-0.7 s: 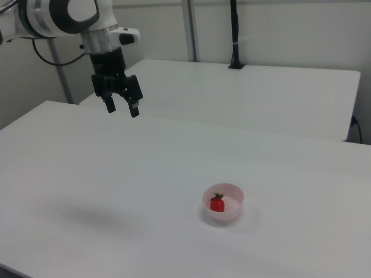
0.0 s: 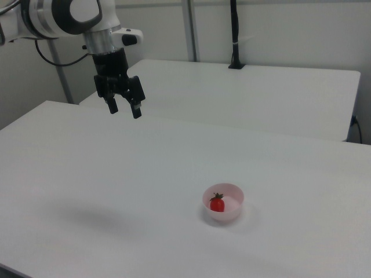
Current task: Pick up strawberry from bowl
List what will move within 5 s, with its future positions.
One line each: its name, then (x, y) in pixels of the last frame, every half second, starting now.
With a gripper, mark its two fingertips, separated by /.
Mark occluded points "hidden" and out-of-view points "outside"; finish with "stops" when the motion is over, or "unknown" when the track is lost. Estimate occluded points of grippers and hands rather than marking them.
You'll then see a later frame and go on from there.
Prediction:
red strawberry: (217, 204) (217, 204) (217, 204) (217, 204) (217, 204) (217, 204) (217, 203) (218, 202) (220, 193) (223, 184) (236, 195)
gripper: (137, 117)/(116, 113) (140, 119)/(118, 115) (177, 138)/(150, 135) (223, 170)/(196, 166) (233, 188)/(210, 184) (232, 197)/(209, 193) (232, 206)/(210, 202) (231, 211)/(213, 208) (233, 203)/(219, 201) (218, 178)/(204, 176) (264, 211)/(248, 207)

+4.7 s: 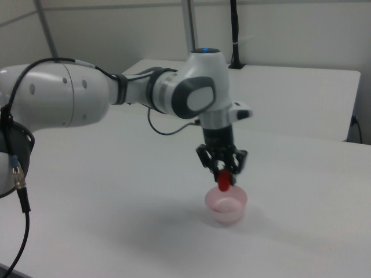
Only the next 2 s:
red strawberry: (224, 180) (246, 208) (268, 237) (275, 246) (275, 246)
gripper: (232, 183)/(218, 181) (285, 235)/(268, 231) (293, 221)/(261, 216) (208, 139)/(181, 134) (150, 110)/(128, 107)

